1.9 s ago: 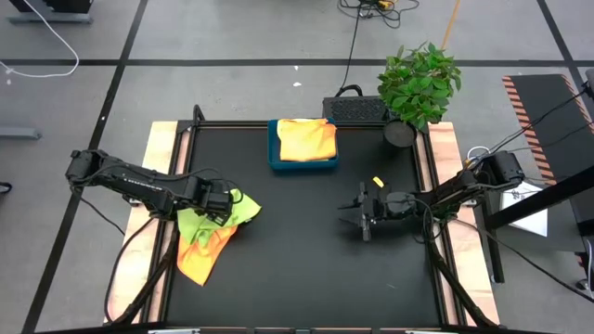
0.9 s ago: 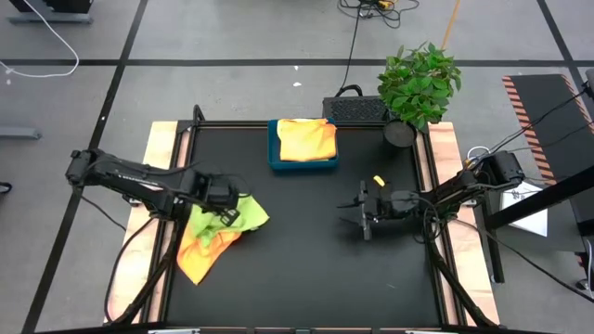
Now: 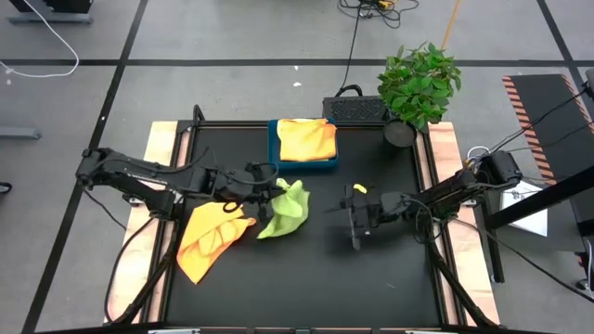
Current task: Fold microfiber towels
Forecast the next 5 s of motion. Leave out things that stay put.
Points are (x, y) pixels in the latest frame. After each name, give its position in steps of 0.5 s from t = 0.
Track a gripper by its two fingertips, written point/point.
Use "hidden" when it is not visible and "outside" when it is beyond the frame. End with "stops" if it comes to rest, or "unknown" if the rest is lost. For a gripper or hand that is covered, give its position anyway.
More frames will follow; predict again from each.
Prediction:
green microfiber towel: (287, 210) (288, 210) (288, 210) (287, 208) (287, 204) (297, 210) (311, 235) (310, 244) (312, 227) (311, 232) (312, 239)
left gripper: (286, 189)/(285, 193) (291, 191)/(291, 194) (292, 190)/(291, 192) (285, 186)/(284, 189) (273, 181)/(272, 184) (261, 190)/(261, 193) (259, 214)/(258, 217) (265, 214)/(264, 217) (268, 196)/(267, 199) (269, 212)/(268, 215) (268, 224)/(267, 227)
right gripper: (324, 212)/(328, 225) (307, 202)/(308, 217) (303, 202)/(304, 210) (311, 204)/(311, 206) (326, 201)/(326, 204) (350, 207)/(350, 210) (370, 227)/(371, 230) (365, 227)/(366, 230) (359, 199)/(360, 202) (359, 217)/(360, 220) (363, 230)/(363, 232)

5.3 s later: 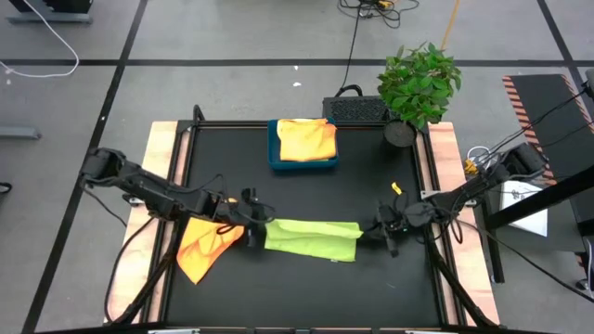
green microfiber towel: (313, 239) (310, 228) (310, 223) (311, 225) (310, 227) (309, 228) (307, 228) (307, 228) (307, 228) (309, 222) (310, 218)
left gripper: (271, 219)/(270, 222) (279, 191)/(277, 197) (280, 180)/(278, 188) (272, 196)/(270, 199) (270, 206)/(268, 209) (269, 214)/(267, 217) (271, 218)/(269, 223) (277, 219)/(277, 227) (283, 221)/(285, 230) (283, 218)/(287, 228) (283, 215)/(281, 223)
right gripper: (362, 230)/(363, 233) (358, 216)/(359, 218) (357, 208)/(358, 211) (360, 211)/(361, 213) (358, 222)/(359, 224) (357, 228)/(357, 235) (354, 226)/(353, 238) (351, 221)/(350, 231) (347, 215)/(346, 224) (348, 203)/(346, 211) (346, 207)/(346, 216)

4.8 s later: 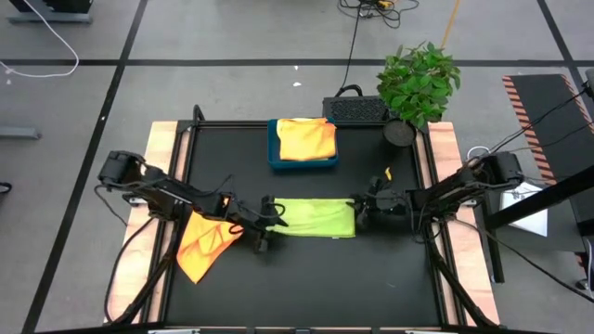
green microfiber towel: (310, 218) (311, 218) (314, 220) (323, 215) stops
left gripper: (283, 217)/(289, 226) (282, 212)/(276, 220) (285, 216)/(286, 225) (286, 231)/(288, 239) (284, 224)/(284, 236) (283, 217)/(282, 228) (289, 221)/(285, 230) (291, 225)/(290, 231) (295, 229)/(292, 233) (299, 224)/(297, 227) (301, 220)/(299, 224)
right gripper: (349, 196)/(346, 204) (344, 218)/(345, 227) (345, 220)/(345, 229) (352, 202)/(354, 210) (346, 212)/(352, 218) (342, 209)/(344, 219) (340, 209)/(341, 219) (340, 219)/(347, 225) (328, 243)/(331, 254) (320, 250)/(323, 260) (312, 252)/(315, 265)

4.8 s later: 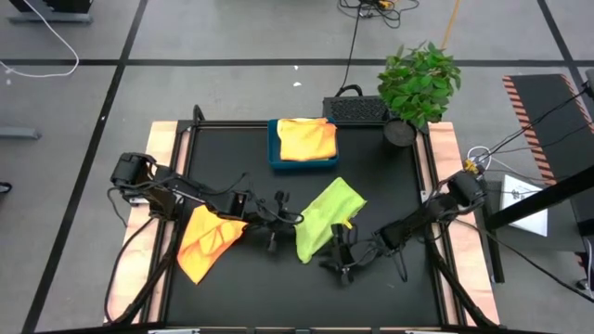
green microfiber towel: (328, 217) (327, 217) (327, 217) (325, 218) (316, 248) (316, 248) (319, 240) stops
left gripper: (302, 220)/(300, 224) (300, 220)/(298, 224) (300, 220)/(298, 224) (291, 227)/(289, 231) (285, 274)/(283, 276) (295, 247)/(293, 250) (300, 227)/(298, 231) (298, 215)/(296, 222) (299, 211)/(296, 220) (307, 231)/(306, 238) (307, 223)/(307, 226)
right gripper: (315, 254)/(318, 264) (307, 247)/(309, 265) (305, 246)/(307, 255) (316, 250)/(316, 254) (330, 277)/(331, 280) (331, 267)/(332, 270) (340, 238)/(341, 242) (337, 230)/(338, 236) (334, 225)/(334, 234) (327, 230)/(328, 239) (327, 218)/(330, 222)

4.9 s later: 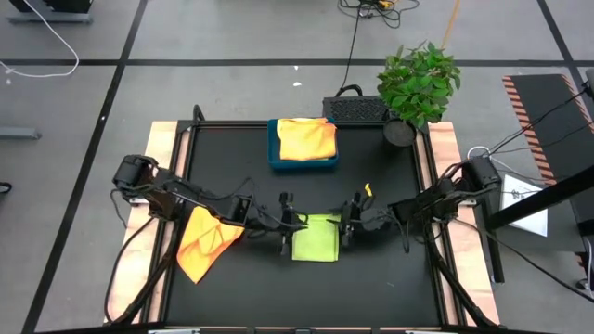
left gripper: (308, 224)/(308, 227) (303, 220)/(303, 223) (296, 206)/(295, 209) (281, 189)/(280, 192) (268, 188)/(268, 190) (269, 188)/(269, 190) (269, 187)/(269, 189) (268, 182)/(267, 185) (281, 224)/(280, 227) (286, 245)/(285, 248) (290, 248)/(289, 251)
right gripper: (327, 220)/(330, 223) (328, 213)/(328, 222) (329, 204)/(326, 216) (327, 193)/(325, 205) (327, 191)/(324, 202) (326, 200)/(325, 211) (323, 216)/(324, 226) (324, 222)/(324, 233) (326, 234)/(327, 245) (324, 251)/(328, 263) (314, 248)/(316, 261)

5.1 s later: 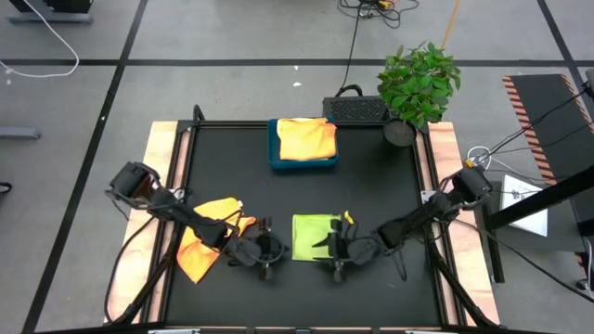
green microfiber towel: (316, 238) (316, 238) (316, 238) (316, 237) (317, 237) (317, 235) (315, 233) (313, 230) (312, 228) (304, 218) (300, 180)
left gripper: (291, 248)/(290, 250) (295, 252)/(294, 255) (296, 255)/(293, 260) (303, 254)/(296, 264) (303, 251)/(298, 259) (302, 248)/(300, 256) (302, 246)/(300, 252) (301, 244)/(301, 248) (299, 242)/(300, 246) (288, 221)/(289, 225) (283, 175)/(284, 179)
right gripper: (312, 246)/(313, 259) (311, 245)/(312, 258) (309, 241)/(310, 254) (310, 243)/(311, 256) (311, 250)/(313, 263) (313, 251)/(315, 264) (318, 245)/(320, 259) (323, 238)/(324, 254) (325, 240)/(327, 247) (323, 224)/(325, 228) (322, 178)/(323, 181)

